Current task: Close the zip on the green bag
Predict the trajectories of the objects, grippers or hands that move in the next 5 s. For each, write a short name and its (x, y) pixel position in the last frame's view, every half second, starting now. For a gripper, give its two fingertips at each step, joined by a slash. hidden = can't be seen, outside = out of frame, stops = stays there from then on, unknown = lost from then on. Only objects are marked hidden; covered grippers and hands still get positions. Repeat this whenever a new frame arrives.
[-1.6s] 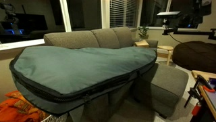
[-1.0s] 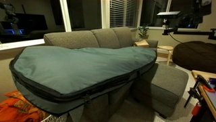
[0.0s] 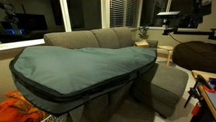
black robot gripper: (197, 23)/(207, 15) (197, 24)/(207, 15) (196, 25)/(207, 16) (196, 27)/(207, 21) (195, 32)/(208, 28) (192, 39)/(205, 37) (184, 42)/(198, 41) (175, 49)/(186, 50) (171, 52)/(180, 54) (170, 53)/(178, 56) (167, 59)/(174, 66)

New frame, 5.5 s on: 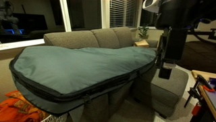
black robot gripper: (159, 68)/(164, 79) (148, 77)/(150, 90) (138, 83)/(137, 98) (131, 83)/(126, 98) (130, 85)/(125, 99) (127, 88)/(121, 103) (118, 93)/(111, 107) (111, 96)/(103, 108) (104, 96)/(96, 106) (101, 97)/(92, 106) (99, 99)/(90, 108)

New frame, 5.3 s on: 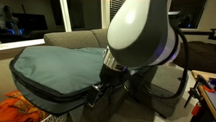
black robot gripper: (98, 100)/(89, 109) (96, 102)/(88, 110) (94, 103)/(85, 111) (91, 101)/(82, 109) (88, 101)/(80, 108) (88, 101)/(80, 108) (88, 102)/(80, 108) (87, 102)/(80, 109) (86, 104)/(79, 110) (84, 106)/(79, 110) (84, 105)/(83, 106)

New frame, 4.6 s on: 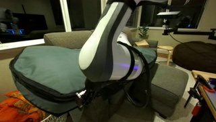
black zipper pull: (87, 99) (86, 100) (86, 100) (86, 99) (86, 99) (86, 99) (86, 99) (89, 98) (93, 97) (98, 96) (99, 96)
black robot gripper: (83, 106)/(80, 110) (84, 104)/(83, 105) (84, 103)/(83, 104) (85, 103)/(84, 104) (85, 102)/(84, 103) (85, 102)/(84, 103) (86, 101)/(85, 102) (89, 101)/(88, 102) (95, 100)/(94, 101) (101, 100)/(100, 101) (101, 99)/(100, 100)

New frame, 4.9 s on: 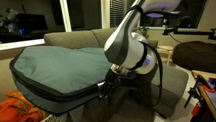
black zipper pull: (99, 96) (104, 93) (107, 91) (110, 90) (114, 88) (120, 85) (123, 84) (123, 84) (123, 84) (122, 85) (120, 84)
black robot gripper: (101, 100)/(100, 101) (106, 97)/(105, 98) (110, 95)/(109, 96) (112, 93)/(111, 94) (116, 91)/(115, 92) (122, 88)/(121, 89) (125, 86)/(124, 87) (125, 86)/(124, 87) (124, 86)/(123, 87) (122, 87)/(121, 88) (120, 86)/(119, 87)

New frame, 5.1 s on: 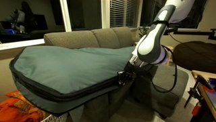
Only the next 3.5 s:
black robot gripper: (120, 85)/(119, 86) (120, 85)/(118, 86) (122, 85)/(118, 86) (126, 87)/(119, 87) (128, 88)/(118, 87) (125, 87)/(115, 86) (124, 87)/(113, 86) (126, 89)/(115, 88)

